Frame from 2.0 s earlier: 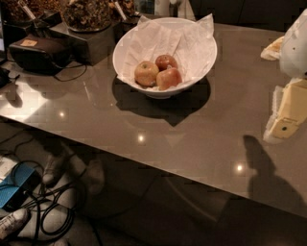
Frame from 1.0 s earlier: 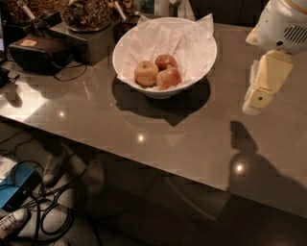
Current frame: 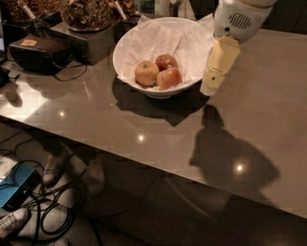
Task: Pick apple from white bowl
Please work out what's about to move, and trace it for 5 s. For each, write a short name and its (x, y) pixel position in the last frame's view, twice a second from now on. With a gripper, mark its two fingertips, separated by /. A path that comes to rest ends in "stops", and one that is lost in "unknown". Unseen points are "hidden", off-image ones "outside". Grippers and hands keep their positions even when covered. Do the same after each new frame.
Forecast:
robot gripper with yellow fingers: (207, 93)/(216, 33) (194, 86)/(207, 31) (182, 80)/(197, 29) (171, 73)/(189, 28) (167, 73)/(186, 34) (165, 76)/(183, 43) (163, 80)/(182, 52) (163, 82)/(181, 56) (162, 84)/(180, 59) (162, 86)/(180, 62) (163, 88)/(180, 65)

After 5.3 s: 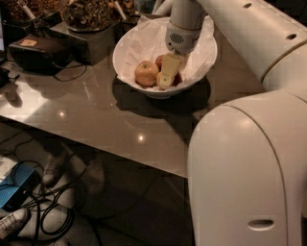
red-yellow apple: (169, 79) (170, 79) (170, 79) (170, 79) (168, 78) (166, 76) (164, 72) (170, 77) (173, 79) stops
robot gripper with yellow fingers: (164, 89)/(180, 67) (165, 90)/(181, 70) (167, 91)/(181, 73) (168, 91)/(181, 76) (166, 89)/(178, 74) (164, 88)/(176, 71) (163, 85)/(173, 65) (167, 74)/(171, 65) (168, 70)/(170, 65) (167, 71)/(171, 64) (161, 77)/(177, 52)

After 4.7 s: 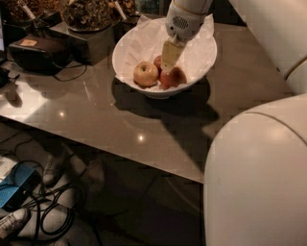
robot gripper with yellow fingers: (166, 72)/(172, 63) (160, 77)/(178, 51) (156, 78)/(178, 48) (158, 79)/(180, 52) (159, 81)/(182, 56) (160, 82)/(183, 59) (160, 83)/(183, 62) (162, 86)/(182, 67) (163, 89)/(182, 71) stops

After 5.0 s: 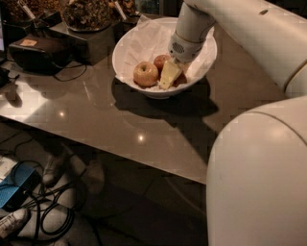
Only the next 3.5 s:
red-yellow apple: (174, 78) (174, 77) (175, 76) (175, 74) (176, 71) (167, 64) (156, 59) (149, 56)
robot gripper with yellow fingers: (164, 89)/(181, 72) (164, 88)/(181, 71) (164, 87)/(182, 69) (165, 84)/(182, 67) (165, 80)/(182, 63) (157, 74)/(174, 56) (147, 70)/(163, 50) (141, 69)/(155, 47)

